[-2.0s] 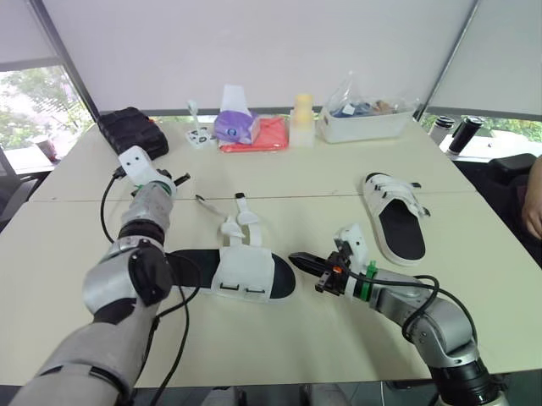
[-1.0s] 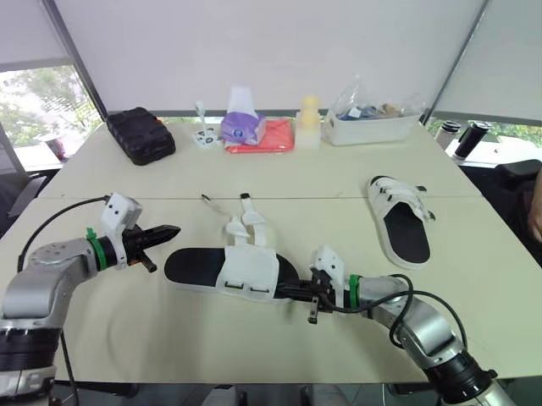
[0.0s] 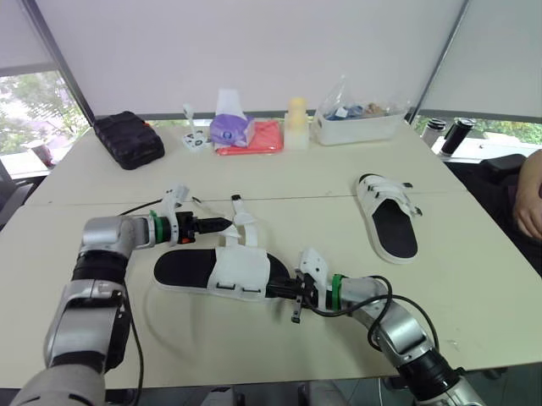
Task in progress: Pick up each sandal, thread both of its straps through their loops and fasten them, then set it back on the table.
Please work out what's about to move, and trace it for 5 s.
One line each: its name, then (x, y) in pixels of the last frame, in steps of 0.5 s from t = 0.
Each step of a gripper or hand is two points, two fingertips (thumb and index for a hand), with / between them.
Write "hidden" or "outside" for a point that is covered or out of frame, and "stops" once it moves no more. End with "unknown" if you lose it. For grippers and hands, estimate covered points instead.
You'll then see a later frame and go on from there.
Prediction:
left gripper: (233, 223)/(230, 221) (241, 209)/(239, 206) (224, 195)/(220, 193) (229, 197)/(230, 195) (231, 197)/(231, 199) (235, 200)/(233, 227) (199, 200)/(172, 186) (213, 221)/(230, 206) (225, 224)/(239, 209) (235, 222)/(243, 209) (234, 206)/(232, 203)

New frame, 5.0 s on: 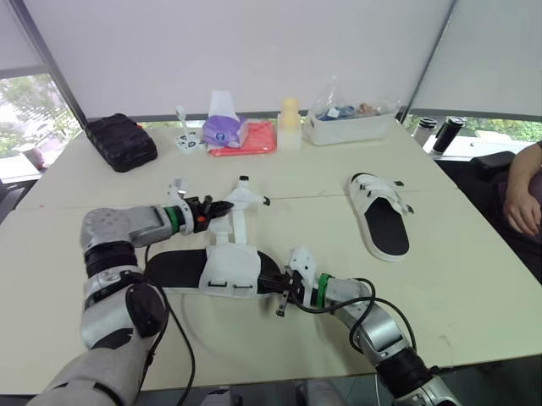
white sandal with black insole: (214, 269) (213, 270) (213, 270) (215, 270) (216, 270) (213, 273) (209, 278) (205, 278) (205, 261) (202, 271) (203, 271)
left gripper: (234, 206)/(232, 203) (233, 204)/(230, 201) (210, 203)/(207, 200) (220, 225)/(228, 214) (230, 227)/(234, 219) (233, 225)/(233, 227) (230, 231)/(232, 240) (221, 223)/(221, 229) (214, 206)/(210, 202) (210, 217)/(208, 215) (210, 203)/(208, 200)
right gripper: (258, 280)/(258, 287) (258, 280)/(258, 287) (258, 280)/(258, 287) (260, 280)/(260, 287) (261, 280)/(261, 287) (261, 278)/(261, 285) (262, 275)/(261, 281) (259, 271)/(258, 278) (254, 264)/(254, 269) stops

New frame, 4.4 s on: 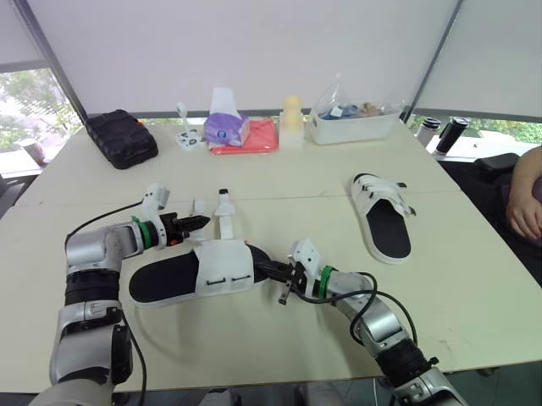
white sandal with black insole: (202, 271) (203, 271) (203, 270) (205, 264) (207, 261) (207, 261) (204, 262) stops
left gripper: (210, 220)/(207, 217) (210, 206)/(208, 203) (211, 191)/(208, 189) (223, 187)/(221, 185) (219, 200)/(218, 201) (194, 190)/(196, 205) (202, 187)/(199, 192) (218, 198)/(214, 195) (230, 210)/(229, 207) (230, 197)/(228, 195) (230, 185)/(227, 183)

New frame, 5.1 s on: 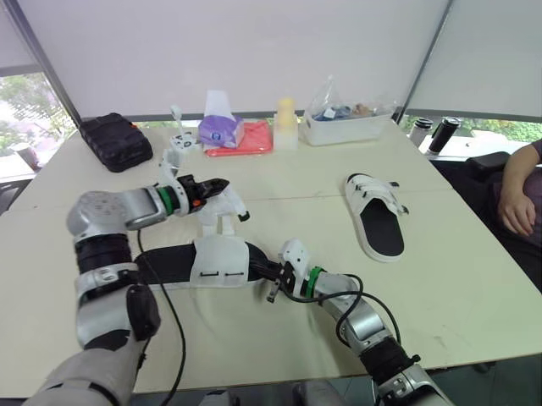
left gripper: (229, 183)/(227, 180) (221, 201)/(219, 199) (213, 220)/(210, 217) (213, 226)/(211, 223) (213, 239)/(211, 236) (200, 240)/(194, 231) (192, 249)/(183, 234) (209, 284)/(199, 264) (221, 306)/(213, 291) (224, 308)/(221, 306) (227, 311)/(224, 309)
human hand: (534, 218)/(530, 233) (535, 219)/(531, 234) (535, 219)/(531, 234) (535, 219)/(531, 234) (535, 219)/(531, 234) (537, 221)/(533, 237) (538, 224)/(535, 240) (540, 229)/(538, 245) (540, 232)/(539, 248) (540, 229)/(539, 245) (540, 226)/(537, 243)

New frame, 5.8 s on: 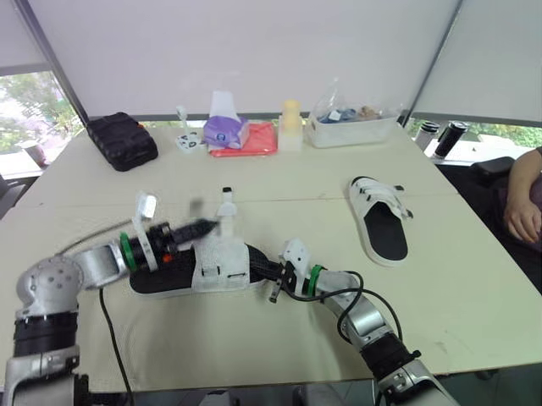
left gripper: (218, 223)/(213, 221) (185, 198)/(180, 197) (197, 218)/(194, 215) (206, 228)/(203, 225) (212, 235)/(209, 232) (214, 220)/(211, 218) (218, 207)/(220, 200) (224, 213)/(232, 202) (233, 193)/(233, 188) (237, 189)/(232, 185) (236, 210)/(235, 203)

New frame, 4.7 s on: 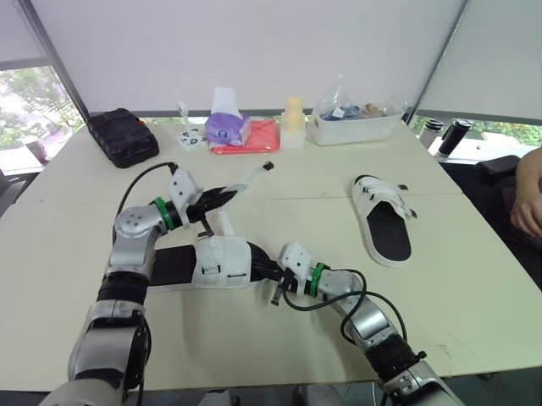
white sandal with black insole: (202, 265) (202, 265) (201, 269) (200, 273) (199, 276) (199, 277) (199, 277) (199, 277) (196, 276) (193, 281) (191, 288)
left gripper: (237, 191)/(231, 187) (235, 222)/(238, 214) (217, 211)/(211, 196) (200, 200)/(184, 178) (195, 200)/(171, 176) (235, 239)/(217, 231) (250, 251)/(242, 248) (265, 231)/(261, 228) (251, 225)/(246, 222) (224, 232)/(221, 230) (217, 247)/(213, 244)
right gripper: (252, 262)/(252, 268) (252, 262)/(252, 268) (252, 262)/(251, 268) (252, 262)/(251, 268) (252, 261)/(251, 267) (252, 261)/(251, 267) (251, 261)/(251, 267) (250, 261)/(249, 267) (247, 260)/(246, 266) (244, 260)/(243, 265) (240, 259)/(240, 265)

